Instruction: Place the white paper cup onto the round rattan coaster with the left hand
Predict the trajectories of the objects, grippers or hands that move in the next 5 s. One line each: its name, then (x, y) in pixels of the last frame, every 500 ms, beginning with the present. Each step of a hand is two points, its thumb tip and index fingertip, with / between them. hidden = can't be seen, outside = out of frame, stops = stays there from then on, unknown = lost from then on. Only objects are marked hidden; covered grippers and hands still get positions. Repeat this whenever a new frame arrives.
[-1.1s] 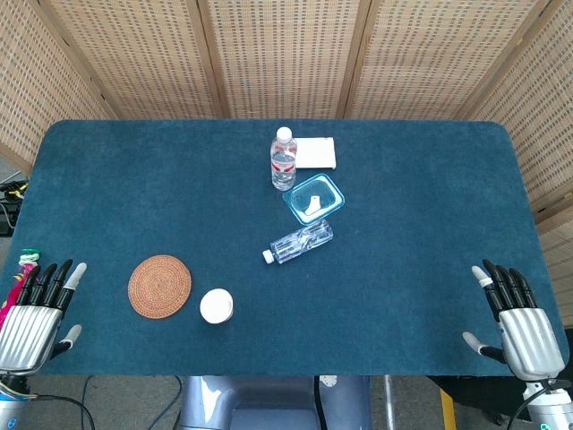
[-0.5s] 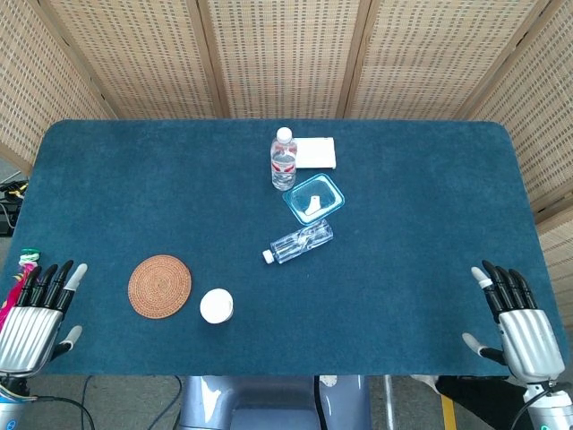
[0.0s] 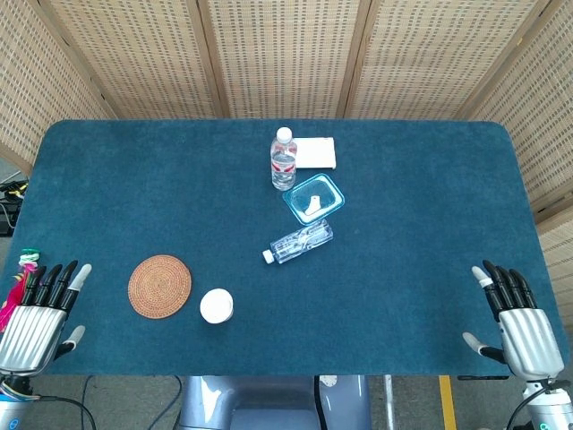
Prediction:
white paper cup: (217, 305) (217, 305) (217, 305) (217, 305) (217, 305) (217, 305) (214, 305) (198, 295) (154, 281) (136, 282) (142, 280)
left robot hand: (82, 328)/(89, 266) (113, 326)/(133, 269) (149, 328)/(188, 281) (171, 324)/(218, 279) (193, 316)/(237, 278) (202, 315)/(242, 287) (202, 315)/(231, 294) (184, 305)/(212, 282) (141, 296)/(165, 268) (124, 299)/(147, 268) (127, 298)/(150, 261)
right robot hand: (466, 334)/(475, 268) (467, 333)/(477, 267) (470, 332)/(481, 266) (473, 330)/(486, 264) (478, 330)/(492, 263) (480, 329)/(495, 263) (481, 329)/(498, 262) (481, 329)/(498, 262) (479, 330)/(495, 263) stops

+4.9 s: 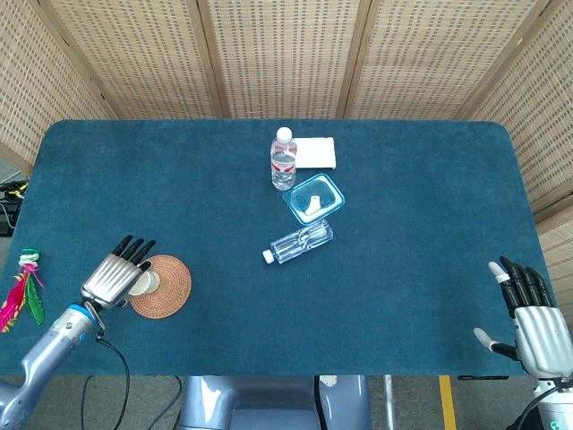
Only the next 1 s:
left robot hand: (127, 298)/(149, 264) (126, 296)/(151, 247) (98, 300)/(108, 240)

